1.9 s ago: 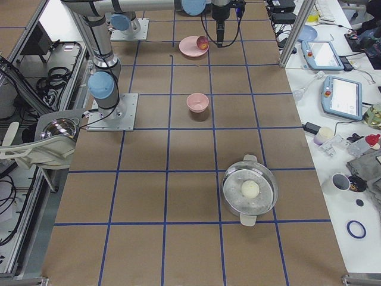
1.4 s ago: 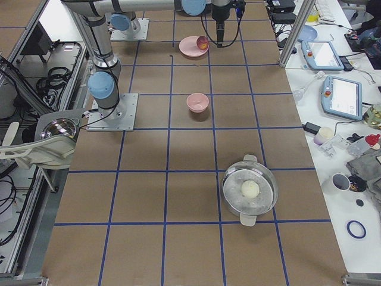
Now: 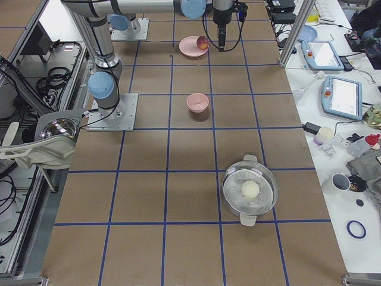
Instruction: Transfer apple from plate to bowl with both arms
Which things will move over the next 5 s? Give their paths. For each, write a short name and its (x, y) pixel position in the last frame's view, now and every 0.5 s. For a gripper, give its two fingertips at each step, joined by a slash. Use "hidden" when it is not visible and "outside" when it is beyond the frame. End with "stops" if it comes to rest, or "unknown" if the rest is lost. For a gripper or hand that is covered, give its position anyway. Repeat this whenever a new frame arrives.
red apple: (202, 43) (202, 43) (202, 43) (202, 43) (202, 43) hidden hidden (212, 34) (214, 32) stops
small pink bowl: (198, 102) (198, 102) (198, 102) (198, 102) (198, 102) (198, 102) (198, 102) (198, 103) (197, 103) (198, 95) (199, 85)
left gripper: outside outside (210, 27)/(209, 22) (208, 37)/(208, 31) (206, 44)/(206, 38) (205, 45)/(205, 39) (209, 42)/(209, 36) (213, 38)/(212, 33) (215, 36)/(215, 30) stops
right gripper: (221, 51)/(221, 46) (221, 51)/(221, 46) (221, 52)/(221, 47) (222, 59)/(222, 54) (220, 78)/(220, 72) (212, 102)/(213, 96) (205, 108)/(205, 103) (198, 114)/(198, 109) (199, 113)/(199, 110) (199, 105)/(199, 102) (200, 94)/(200, 92)

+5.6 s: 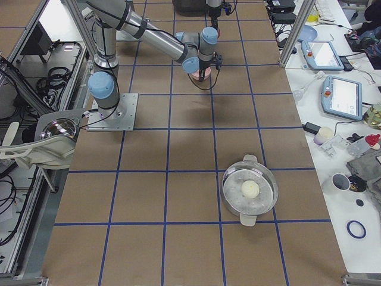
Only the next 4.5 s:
red apple: (215, 32) (210, 39) (206, 47) (203, 56) (201, 64) (201, 68) stops
left gripper: (215, 35)/(215, 30) (212, 43)/(211, 38) (208, 51)/(207, 46) (206, 60)/(205, 54) (204, 68)/(203, 62) (204, 68)/(203, 62) (206, 64)/(205, 57) outside outside outside
right gripper: (201, 81)/(201, 79) (212, 74)/(212, 70) (222, 66)/(223, 62) (224, 58)/(225, 53) (224, 49)/(224, 45) (224, 45)/(224, 41) stops

